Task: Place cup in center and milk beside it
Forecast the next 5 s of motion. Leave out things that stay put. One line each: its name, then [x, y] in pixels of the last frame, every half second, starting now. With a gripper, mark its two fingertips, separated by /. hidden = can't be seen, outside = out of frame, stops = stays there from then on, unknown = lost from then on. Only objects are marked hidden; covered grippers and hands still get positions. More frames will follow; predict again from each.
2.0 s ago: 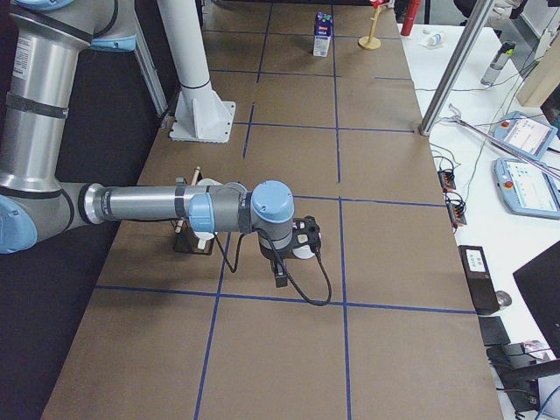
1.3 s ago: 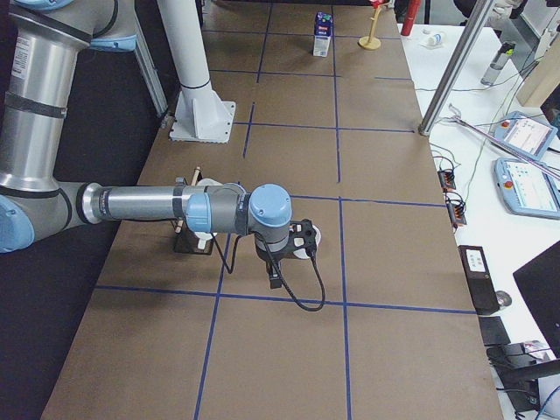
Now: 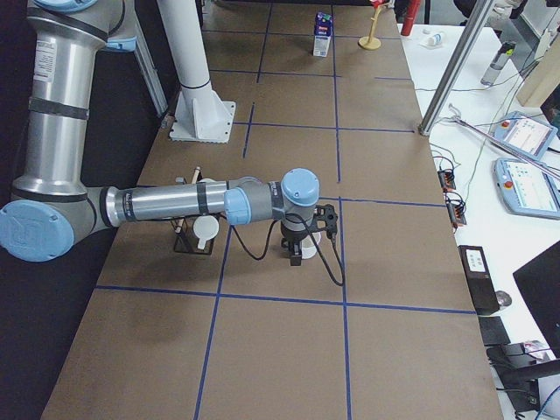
white mug with dark handle: [304, 242] [304, 242] [304, 242] [305, 234] [309, 191] [315, 152] [319, 118] [318, 121] stops
left gripper: [296, 266]/[296, 260] [302, 264]/[302, 258] [308, 262]/[308, 256] [314, 251]/[314, 244] [319, 203]/[319, 198] [320, 160]/[320, 154] [321, 122]/[321, 116] [316, 130]/[317, 124] [313, 142]/[313, 137] [309, 155]/[310, 149] [303, 172]/[304, 167]

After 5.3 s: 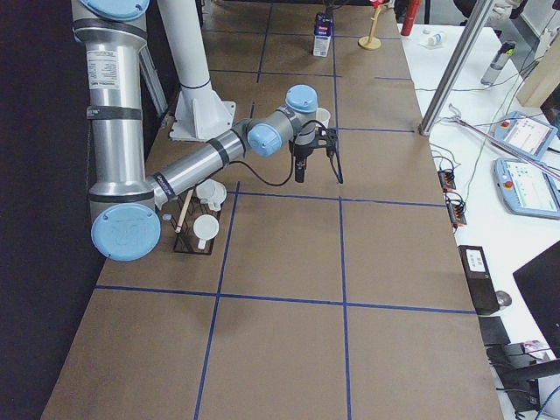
blue and white milk carton: [322, 34] [323, 34] [324, 34] [324, 44] [324, 64] [323, 84] [323, 96] stops
left gripper: [299, 183]/[300, 178] [297, 185]/[298, 179] [295, 186]/[296, 181] [293, 190]/[294, 185] [292, 197]/[293, 192] [290, 203]/[291, 198] [291, 212]/[292, 207] [294, 224]/[294, 218] [297, 235]/[297, 230] [297, 249]/[297, 244] [292, 266]/[291, 261]
right gripper: [328, 18]/[328, 13] [328, 18]/[328, 13] [328, 18]/[328, 14] [328, 29]/[328, 24] [328, 50]/[328, 46] [328, 72]/[328, 67] [328, 76]/[328, 71] [326, 54]/[327, 49] [325, 32]/[325, 28] [324, 17]/[325, 13] outside

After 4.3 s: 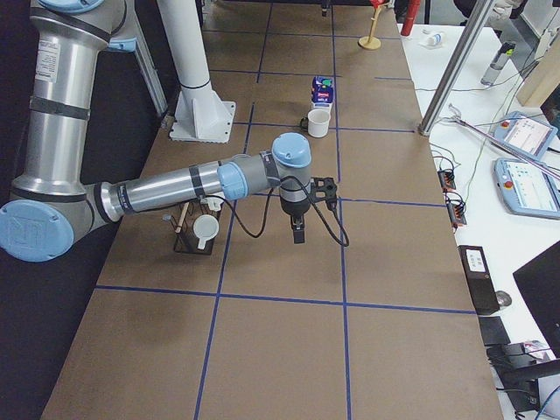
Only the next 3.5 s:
left gripper: [299, 243]/[298, 238] [294, 261]/[293, 255] [288, 278]/[288, 273] [282, 295]/[282, 290] [282, 299]/[282, 294] stops

